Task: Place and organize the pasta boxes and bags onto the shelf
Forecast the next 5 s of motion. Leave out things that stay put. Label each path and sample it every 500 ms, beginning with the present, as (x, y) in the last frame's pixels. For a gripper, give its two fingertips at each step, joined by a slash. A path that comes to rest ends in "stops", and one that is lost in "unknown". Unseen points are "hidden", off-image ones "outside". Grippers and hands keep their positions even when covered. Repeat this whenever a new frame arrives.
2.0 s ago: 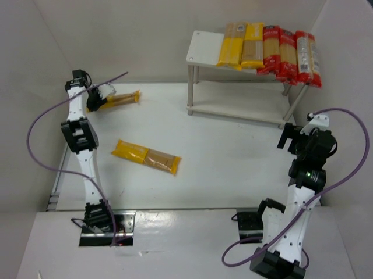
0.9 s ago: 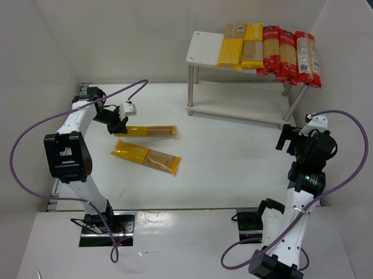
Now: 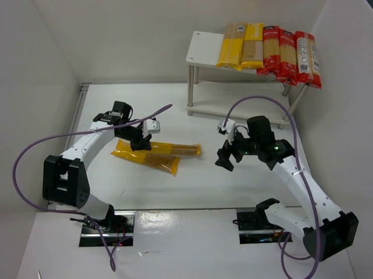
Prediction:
yellow spaghetti bag: (168, 149) (174, 152) (175, 152) (175, 152) (174, 152) (173, 152) (172, 154) (169, 143) (160, 86) (174, 50) (199, 28)
robot's left gripper: (151, 147)/(151, 149) (158, 151)/(158, 153) (158, 151)/(158, 153) (157, 150)/(158, 153) (157, 151)/(158, 153) (154, 149)/(155, 151) (145, 129)/(154, 145) (103, 123)/(124, 131) (85, 131)/(108, 134) (82, 133)/(105, 135) (82, 133)/(105, 136)
robot's right gripper: (216, 163)/(224, 145) (199, 161)/(203, 143) (195, 155)/(197, 139) (190, 156)/(192, 140) (188, 163)/(189, 148) (184, 160)/(185, 154) (185, 164)/(187, 158) (180, 158)/(183, 152) (169, 107)/(174, 101) (176, 69)/(183, 65) (195, 47)/(204, 45)

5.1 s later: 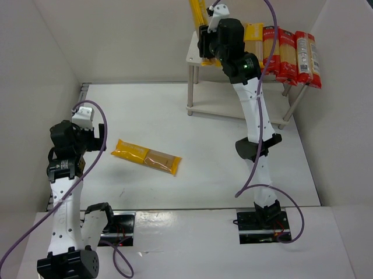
yellow spaghetti bag: (203, 25) (205, 26) (205, 27) (210, 30) (213, 39) (212, 46) stops
robot's left gripper: (82, 134)/(104, 136) (83, 134)/(105, 136) (84, 134)/(106, 137) (86, 134)/(108, 138) (87, 134)/(109, 138) (87, 134)/(109, 138) (88, 134)/(110, 138) (91, 135)/(112, 140) (88, 136)/(111, 140) stops
robot's right gripper: (198, 44)/(207, 42) (198, 46)/(207, 45) (200, 46)/(209, 45) (204, 49)/(212, 49) (208, 45)/(222, 48) (208, 45)/(224, 48) (216, 52)/(242, 58) (243, 115)/(267, 115) (256, 133)/(279, 132) (263, 136)/(288, 133) (263, 136)/(288, 133)

